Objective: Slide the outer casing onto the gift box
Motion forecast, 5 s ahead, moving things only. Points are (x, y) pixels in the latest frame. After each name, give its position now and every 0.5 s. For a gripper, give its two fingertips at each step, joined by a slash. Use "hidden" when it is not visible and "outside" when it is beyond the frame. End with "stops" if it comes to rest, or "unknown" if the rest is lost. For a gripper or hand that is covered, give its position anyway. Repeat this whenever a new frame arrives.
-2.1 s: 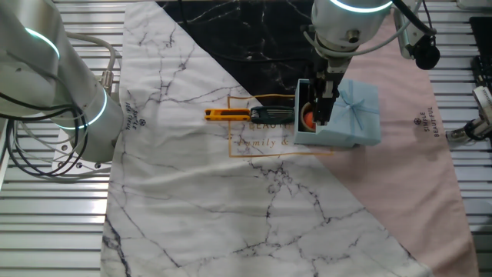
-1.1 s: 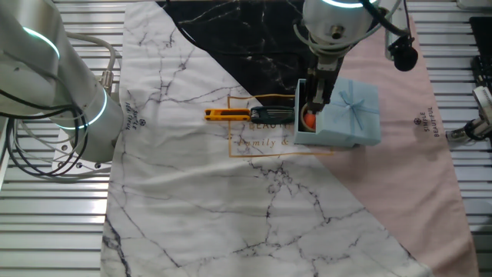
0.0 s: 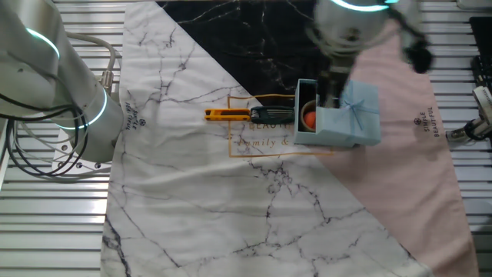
gripper: (326, 104)/(326, 104) (348, 97)/(348, 97) (352, 98)/(352, 98) (354, 98)/(354, 98) (353, 104)/(353, 104) (356, 110)/(356, 110) (370, 109)/(370, 109) (377, 114)/(377, 114) stops

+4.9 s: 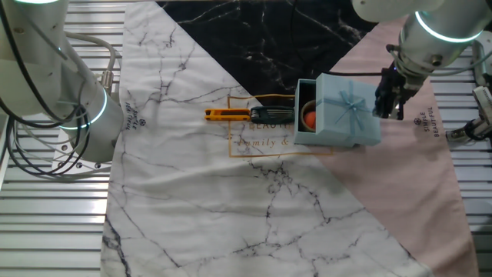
gripper: (377, 115)/(377, 115) (376, 116)/(376, 116) (377, 115)/(377, 115) (378, 115)/(378, 115) (381, 114)/(381, 114) (391, 115)/(391, 115) (398, 117)/(398, 117) (400, 119)/(400, 119) (401, 120)/(401, 120) (397, 120)/(397, 120) (395, 122)/(395, 122)

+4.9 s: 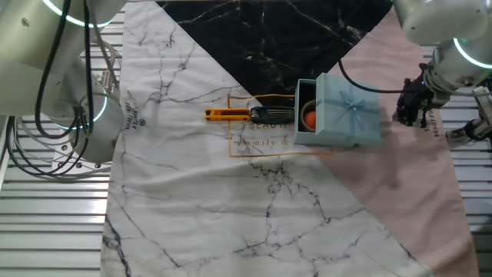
gripper: (396, 121)/(396, 121) (392, 123)/(392, 123) (390, 124)/(390, 124) (388, 124)/(388, 124) (386, 124)/(386, 124) (387, 124)/(387, 124) (387, 124)/(387, 124) (385, 121)/(385, 121) (377, 123)/(377, 123) (375, 123)/(375, 123) (372, 120)/(372, 120)

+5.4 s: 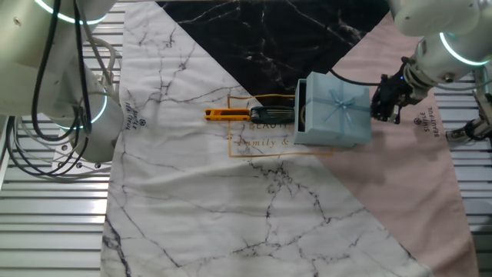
light blue gift box lid with bow: (338, 108) (334, 107) (330, 107) stops
gripper: (369, 117)/(369, 117) (365, 113)/(365, 113) (361, 108)/(361, 108) (364, 106)/(364, 106) (375, 99)/(375, 99) (366, 100)/(366, 100) (356, 98)/(356, 98) (347, 100)/(347, 100) stops

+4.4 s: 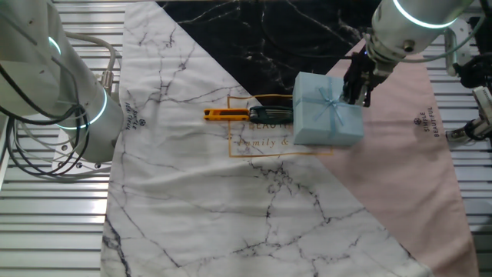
gripper: (344, 101)/(344, 101) (345, 101)/(345, 101) (345, 101)/(345, 101) (345, 101)/(345, 101) (346, 101)/(346, 101) (346, 101)/(346, 101) (344, 100)/(344, 100) (333, 98)/(333, 98) (328, 94)/(328, 94) (321, 96)/(321, 96) (315, 97)/(315, 97)

